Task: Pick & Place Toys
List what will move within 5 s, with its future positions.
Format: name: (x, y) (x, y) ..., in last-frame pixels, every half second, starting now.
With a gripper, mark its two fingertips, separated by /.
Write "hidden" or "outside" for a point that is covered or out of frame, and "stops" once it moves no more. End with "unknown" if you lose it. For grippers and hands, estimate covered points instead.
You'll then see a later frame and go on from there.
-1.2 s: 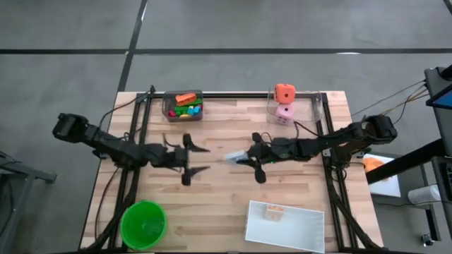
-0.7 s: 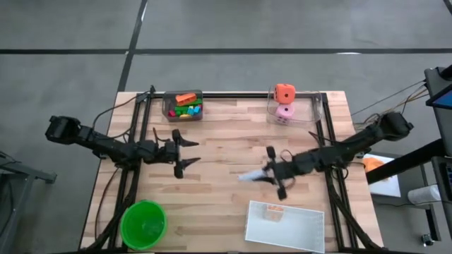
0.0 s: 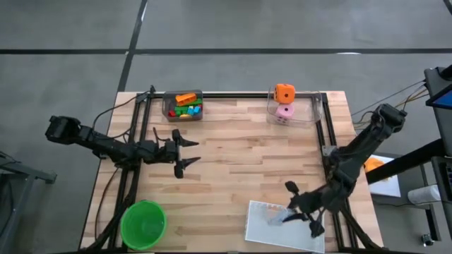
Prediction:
robot's left gripper: (199, 144)/(201, 158) (199, 145)/(201, 158) (199, 145)/(201, 158) (199, 145)/(201, 158) (199, 144)/(201, 156) (187, 152)/(182, 166) (179, 147)/(176, 161) (177, 134)/(175, 147) stops
robot's right gripper: (282, 218)/(280, 216) (278, 223)/(278, 221) (279, 225)/(278, 222) (279, 232)/(276, 215) (275, 212)/(274, 189) (314, 231)/(297, 211) (315, 204)/(302, 184) (302, 179)/(295, 159) (293, 173)/(289, 154) stops

